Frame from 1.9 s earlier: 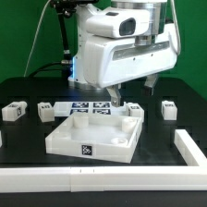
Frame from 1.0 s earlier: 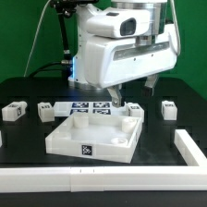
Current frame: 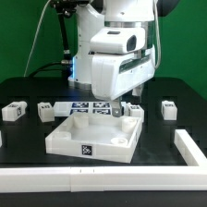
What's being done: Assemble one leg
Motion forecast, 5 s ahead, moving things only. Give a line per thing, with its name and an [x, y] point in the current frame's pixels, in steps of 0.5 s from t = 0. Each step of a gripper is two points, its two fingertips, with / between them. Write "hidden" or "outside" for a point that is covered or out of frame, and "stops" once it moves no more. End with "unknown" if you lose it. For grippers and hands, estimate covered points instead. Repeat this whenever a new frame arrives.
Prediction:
white square tabletop: [97, 135] [97, 135] [97, 135] [97, 135] [96, 135] [93, 136] [95, 138] [99, 140] [112, 144] [129, 148] [136, 149]
gripper: [119, 115]/[134, 105] [117, 115]/[127, 106] [115, 116]/[125, 106] [108, 129]/[116, 118] [110, 128]/[115, 122] [112, 125]/[113, 125] [112, 125]/[113, 125] [116, 128]/[116, 127] [120, 129]/[120, 128] [137, 134]/[137, 133] [138, 134]/[138, 133]

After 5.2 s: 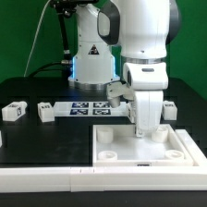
gripper: [139, 134]/[139, 133] [140, 135]/[140, 134] [142, 137]/[141, 133] [143, 142]/[139, 129] [143, 138]/[139, 125] [139, 118]/[141, 108] [131, 119]/[145, 109] [131, 113]/[157, 108] [136, 112]/[164, 109] [149, 108]/[176, 105] [155, 108]/[182, 105]

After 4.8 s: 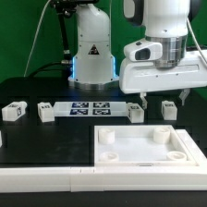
white table leg with markers: [169, 110] [169, 110] [169, 110] [169, 110] [169, 110] [169, 110] [166, 110] [165, 110] [169, 92] [174, 87] [175, 89]
gripper: [149, 108]/[176, 106] [163, 106]/[188, 104] [159, 105]/[184, 103] [155, 104]/[180, 103] [155, 108]/[179, 107] [154, 109]/[178, 108] [161, 109]/[171, 108] [161, 108]/[171, 108] [163, 81]/[174, 81] [167, 84]/[179, 84] [167, 83]/[179, 82]

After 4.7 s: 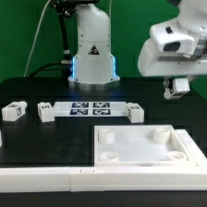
white table leg with markers: [177, 89] [173, 89] [170, 90] [169, 92] [175, 100] [180, 108] [178, 113] [177, 121] [177, 125] [177, 131] [178, 137]
gripper: [171, 87]/[182, 86] [166, 81]/[179, 80] [164, 82]/[177, 81] [162, 87]/[176, 85] [169, 104]/[185, 101] [170, 105]/[186, 102] [166, 110]/[182, 107] [165, 118]/[182, 116] [163, 124]/[180, 121] [166, 125]/[183, 123] [167, 133]/[183, 130]

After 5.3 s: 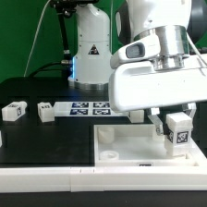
gripper: [167, 134]/[183, 131] [158, 135]/[192, 130] [158, 132]/[194, 126] [159, 123]/[195, 117] [162, 122]/[198, 114] [162, 124]/[200, 117] [161, 125]/[194, 119] [169, 124]/[186, 121] [169, 123]/[188, 123] [170, 122]/[185, 126] [163, 121]/[195, 127]

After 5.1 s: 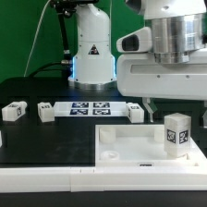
gripper: [162, 121]/[197, 127] [161, 127]/[201, 123] [163, 130]/[196, 121] [172, 127]/[187, 124] [169, 126]/[187, 125] [170, 125]/[186, 128] [172, 125]/[184, 129] [160, 124]/[198, 130] [160, 127]/[201, 126] [166, 129]/[196, 125] [172, 128]/[189, 126]

